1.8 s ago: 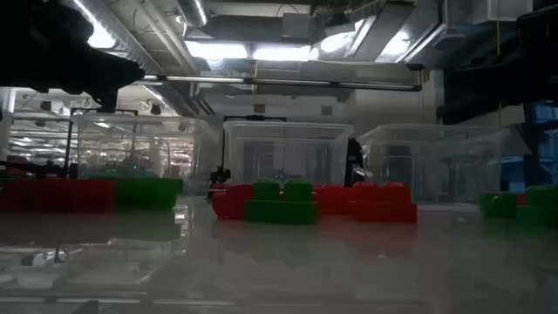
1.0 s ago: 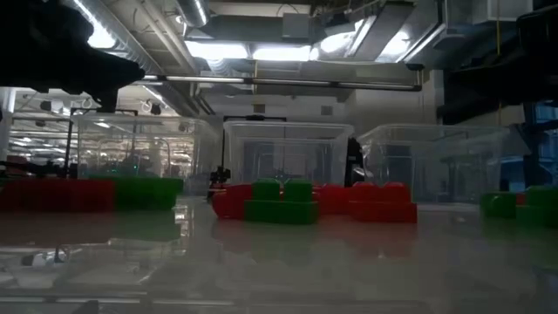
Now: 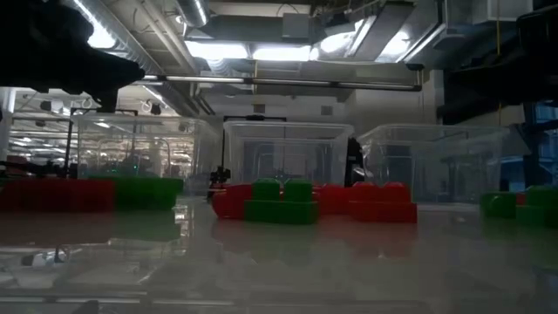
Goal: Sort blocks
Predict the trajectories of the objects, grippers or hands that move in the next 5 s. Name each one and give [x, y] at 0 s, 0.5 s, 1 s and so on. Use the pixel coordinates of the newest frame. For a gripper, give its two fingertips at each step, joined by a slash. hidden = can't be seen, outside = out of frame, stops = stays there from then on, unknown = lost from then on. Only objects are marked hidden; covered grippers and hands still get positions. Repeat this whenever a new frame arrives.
long green block: [137, 193] [137, 193] [137, 193] [137, 193] [137, 193] [136, 193] [133, 193] [133, 192] [152, 143] [174, 78] [171, 97]
robot's left gripper: [143, 77]/[139, 72] [143, 76]/[139, 72] [144, 57]/[140, 52] [150, 12]/[147, 8] [201, 64]/[198, 60] [176, 135]/[172, 134] [162, 174]/[157, 175] [164, 196]/[161, 197] [187, 139]/[187, 139] [209, 46]/[209, 46] [187, 96]/[187, 97]
robot's right gripper: [448, 77]/[446, 77] [448, 77]/[447, 77] [448, 65]/[446, 65] [436, 63]/[436, 62] [435, 62]/[435, 62] [435, 65]/[435, 64] [435, 65]/[434, 65] [435, 65]/[434, 65] [435, 66]/[434, 66] stops

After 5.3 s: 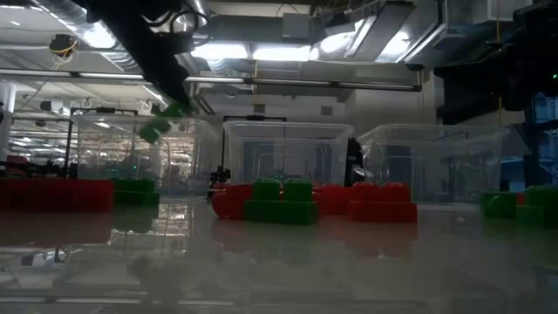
long green block: [166, 121] [177, 152] [189, 182] [191, 188] stops
small green block: [137, 193] [137, 193] [137, 193] [137, 193] [137, 193] [145, 172] [169, 119] [165, 101] [155, 110] [146, 180] [146, 186]
robot's left gripper: [185, 103]/[186, 105] [176, 95]/[183, 97] [179, 98]/[172, 89] [156, 161]/[143, 162] [150, 188]/[135, 196] [143, 197]/[135, 201] [179, 132]/[174, 133] [177, 66]/[180, 69] [160, 94]/[166, 98] [158, 92]/[167, 98] [166, 75]/[166, 61]

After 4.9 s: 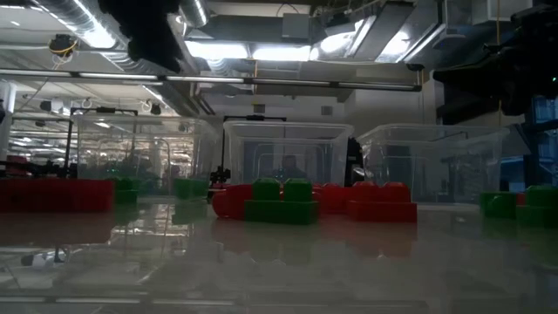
red block: [89, 195] [89, 195] [89, 195] [89, 195] [89, 195] [89, 195] [91, 195] [93, 195] [96, 195] [96, 195] [102, 196]
robot's left gripper: [178, 72]/[181, 61] [114, 121]/[121, 109] [55, 163]/[71, 159] [57, 182]/[72, 182] [62, 178]/[76, 179] [63, 180]/[79, 181] [69, 181]/[83, 180] [59, 181]/[70, 182] [40, 199]/[48, 203] [49, 201]/[53, 203] [120, 141]/[123, 137]

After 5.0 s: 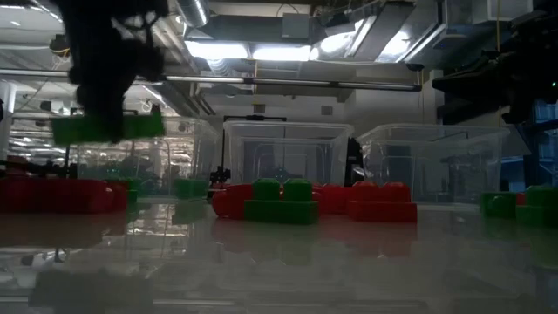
long green block: [108, 128] [141, 111] [165, 111] [155, 178] [160, 187] stops
small green block: [119, 191] [119, 191] [119, 191] [119, 191] [119, 191] [119, 191] [119, 191] [119, 191] [122, 192] [134, 186] [181, 118]
robot's left gripper: [120, 141]/[123, 137] [184, 84]/[189, 85] [165, 103]/[171, 107] [163, 104]/[174, 105] [146, 112]/[154, 105] [113, 156]/[133, 153] [116, 174]/[137, 173] [113, 188]/[134, 187] [111, 192]/[124, 193] [119, 188]/[127, 189] [180, 115]/[186, 112]

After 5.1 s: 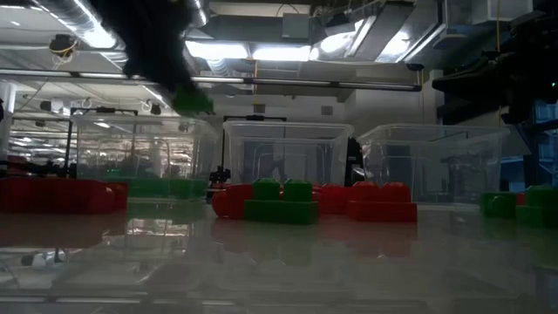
small green block: [192, 102] [181, 92] [179, 188] stops
small green block: hidden hidden hidden hidden hidden hidden hidden hidden [97, 186] [153, 105] [159, 68]
robot's left gripper: [190, 96]/[195, 93] [179, 89]/[184, 92] [170, 84]/[180, 88] [136, 89]/[142, 85] [92, 137]/[100, 142] [70, 160]/[81, 173] [63, 172]/[73, 188] [62, 182]/[66, 190] [76, 184]/[76, 185] [147, 115]/[147, 115] [154, 80]/[155, 80]

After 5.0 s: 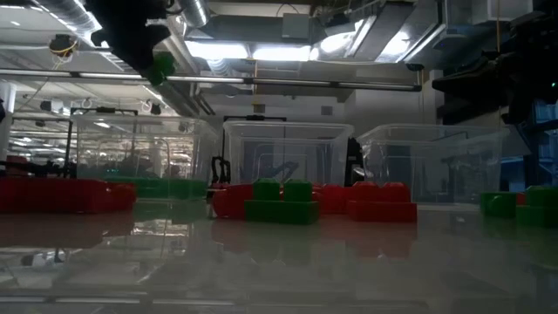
small green block: [159, 68] [158, 130] [158, 180] stops
robot's left gripper: [154, 80]/[155, 80] [149, 92]/[156, 95] [179, 79]/[187, 73] [197, 71]/[195, 56] [79, 24]/outside outside outside outside outside outside [109, 75]/[107, 75]

